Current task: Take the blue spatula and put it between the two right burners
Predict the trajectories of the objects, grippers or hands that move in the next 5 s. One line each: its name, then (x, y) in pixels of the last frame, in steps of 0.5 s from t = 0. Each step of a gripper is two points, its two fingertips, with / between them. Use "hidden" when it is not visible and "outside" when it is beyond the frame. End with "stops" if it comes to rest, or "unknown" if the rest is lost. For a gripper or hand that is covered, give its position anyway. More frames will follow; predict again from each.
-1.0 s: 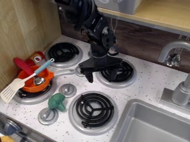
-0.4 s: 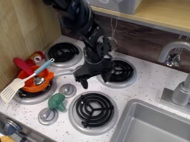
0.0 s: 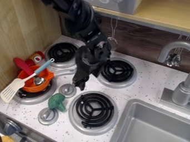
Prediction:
white spatula with blue handle: (26, 79) (26, 79) (26, 79) (26, 79) (26, 79) (26, 79) (26, 79) (26, 79) (26, 80) (26, 78) (31, 70)
black robot gripper: (82, 90)/(96, 76) (75, 79)/(78, 70) (67, 70)/(63, 61) (50, 69)/(43, 60) (44, 72)/(35, 62) (44, 77)/(33, 67) (42, 80)/(32, 70) (41, 81)/(32, 72) (37, 83)/(34, 77) (37, 82)/(35, 77) (44, 72)/(42, 68)

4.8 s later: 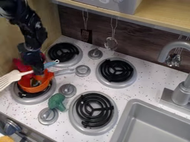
white spatula with blue handle: (27, 73) (38, 65) (66, 58) (82, 58) (88, 62) (94, 67) (99, 72) (95, 70) (93, 68) (93, 72) (93, 73)
black robot gripper: (39, 74)/(37, 70) (50, 69)/(48, 65) (75, 64)/(74, 60) (89, 66)/(90, 62) (93, 71)/(95, 68) (97, 77)/(101, 74) (100, 83)/(106, 80) (97, 80)/(103, 77) (95, 78)/(104, 74) (90, 77)/(105, 70) (86, 75)/(101, 64)

